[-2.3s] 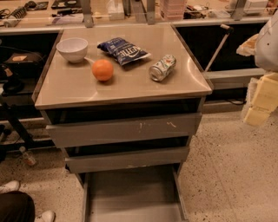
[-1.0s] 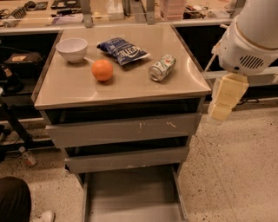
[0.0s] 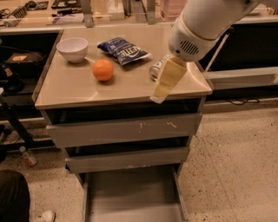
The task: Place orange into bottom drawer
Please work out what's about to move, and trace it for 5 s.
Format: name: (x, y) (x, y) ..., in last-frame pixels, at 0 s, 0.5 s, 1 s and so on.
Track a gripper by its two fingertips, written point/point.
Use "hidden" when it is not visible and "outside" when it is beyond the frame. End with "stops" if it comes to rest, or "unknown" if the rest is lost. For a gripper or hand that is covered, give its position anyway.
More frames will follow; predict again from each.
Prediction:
robot gripper: (156, 101)/(159, 92) (153, 101)/(156, 93) (145, 104)/(149, 94) (111, 102)/(118, 90) (101, 102)/(108, 88) (102, 94)/(109, 81) (103, 85)/(109, 71) (99, 85)/(106, 71) (95, 85)/(103, 70) (91, 87)/(100, 72) (91, 89)/(100, 73)

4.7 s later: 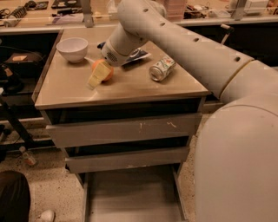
orange: (103, 70) (103, 70) (100, 72) (98, 73) (96, 74) (99, 77) (101, 80) (108, 95) (109, 105) (114, 134) (118, 148)
robot gripper: (90, 88)/(99, 72) (92, 88)/(100, 73) (93, 86)/(100, 73) (93, 84)/(99, 73) (93, 85)/(98, 74) (94, 91)/(100, 78) (96, 97)/(103, 82) (102, 111)/(108, 96) (103, 121)/(109, 106) (108, 148)/(114, 134) (111, 162)/(117, 148)

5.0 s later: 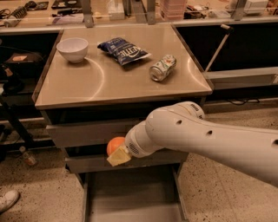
orange: (118, 148) (124, 165) (134, 181) (133, 184) (127, 188) (125, 194) (125, 197) (124, 200) (123, 201) (122, 202) (122, 203)
robot gripper: (111, 162)/(117, 148) (117, 176)/(123, 164) (126, 189)/(132, 180) (125, 192)/(130, 182) (120, 194)/(125, 186) (118, 199)/(123, 191) (117, 202)/(123, 194) (117, 203)/(122, 197) (116, 204)/(121, 198) (116, 204)/(120, 199) (116, 205)/(120, 200)

